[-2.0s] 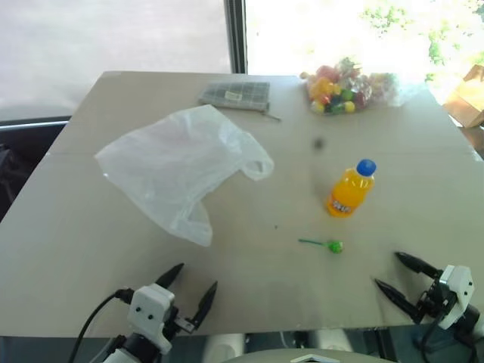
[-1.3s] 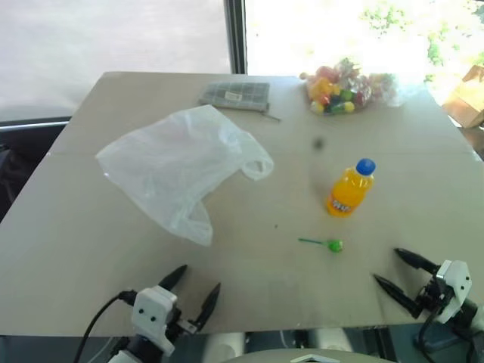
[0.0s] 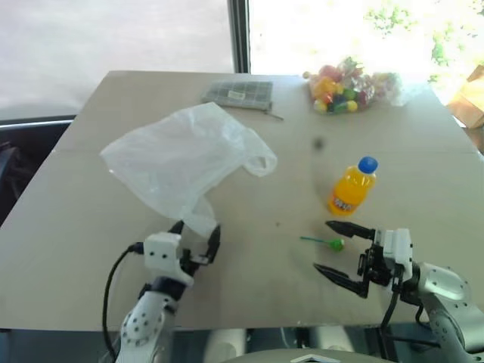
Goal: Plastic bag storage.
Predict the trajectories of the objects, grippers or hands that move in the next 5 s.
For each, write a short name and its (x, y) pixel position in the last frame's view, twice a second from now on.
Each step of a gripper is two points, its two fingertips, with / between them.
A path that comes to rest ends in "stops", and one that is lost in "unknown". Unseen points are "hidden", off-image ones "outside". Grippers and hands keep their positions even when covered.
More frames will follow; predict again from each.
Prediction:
white plastic bag: (186, 163) (185, 158) (182, 160) (180, 161) (180, 164) (174, 172) (165, 151) (172, 123) (185, 133) (183, 136) (186, 140)
green lollipop: (327, 243) (327, 243) (324, 241) (306, 232) (268, 212) hidden hidden hidden (233, 141) (226, 135) (234, 162)
orange soda bottle with blue cap: (352, 188) (352, 188) (351, 187) (347, 186) (344, 185) (346, 184) (338, 182) stops
left gripper: (183, 220)/(219, 225) (193, 208)/(215, 208) (193, 213)/(197, 212) (194, 213)/(197, 213) (199, 216)/(203, 216) (220, 236)/(223, 237) (177, 193)/(180, 195) (152, 174)/(154, 176) (126, 141)/(128, 143) (115, 157)/(116, 159) (139, 155)/(139, 158)
right gripper: (313, 264)/(325, 222) (316, 261)/(327, 220) (317, 255)/(327, 221) (303, 241)/(310, 219) (268, 217)/(272, 205) (209, 153)/(213, 144) (206, 140)/(209, 132) (214, 110)/(217, 102) (233, 146)/(238, 135) (227, 141)/(233, 131) (223, 133)/(239, 118)

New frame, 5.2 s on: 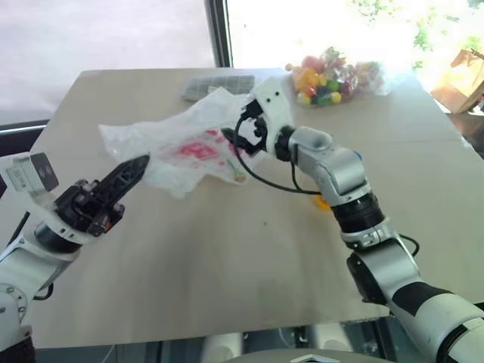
white plastic bag: (188, 142) (198, 145) (209, 148) (216, 147) (217, 147) (215, 147) (207, 144) (202, 149) (200, 158) (198, 166) (202, 165)
orange soda bottle with blue cap: (338, 182) (338, 182) (340, 183) (343, 184) (326, 187) (289, 187) (269, 157) (258, 157) (241, 166) (223, 175) (233, 182)
left gripper: (148, 155)/(149, 157) (161, 158)/(161, 160) (175, 166)/(175, 168) (181, 165)/(182, 167) (184, 166)/(185, 168) (186, 168)/(187, 170) (192, 175)/(193, 177) (203, 183)/(203, 185) (217, 196)/(219, 198) (232, 209)/(234, 210) (209, 188)/(210, 190)
right gripper: (221, 129)/(242, 113) (220, 163)/(235, 138) (270, 170)/(284, 146) (344, 159)/(360, 141) (315, 189)/(332, 170) (283, 179)/(300, 169) (270, 141)/(288, 143) (256, 136)/(272, 142) (232, 147)/(245, 153) (207, 159)/(219, 163) (245, 166)/(259, 162)

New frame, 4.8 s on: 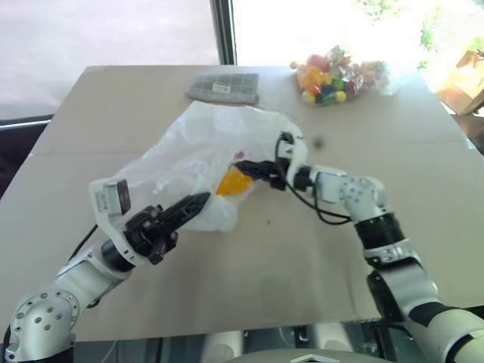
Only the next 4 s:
white plastic bag: (200, 165) (204, 166) (204, 169) (206, 169) (216, 163) (249, 149) (264, 129) (278, 147) (289, 151)
green lollipop: hidden (244, 166) hidden hidden hidden (233, 178) hidden hidden hidden
orange soda bottle with blue cap: (231, 182) (234, 181) (233, 183) (234, 183) (237, 185) (243, 187) (262, 150) (265, 155) (269, 158)
left gripper: (209, 192)/(210, 194) (209, 181)/(209, 184) (210, 180)/(211, 182) (209, 181)/(210, 182) (206, 170)/(207, 172) (182, 114)/(183, 116) (146, 47)/(149, 50) (157, 103)/(158, 105) (164, 202)/(166, 204)
right gripper: (234, 164)/(244, 168) (263, 168)/(281, 154) (284, 167)/(302, 144) (287, 166)/(299, 141) (299, 151)/(304, 140) (339, 121)/(342, 115) (356, 100)/(360, 97) (358, 142)/(369, 130) (377, 190)/(389, 185)

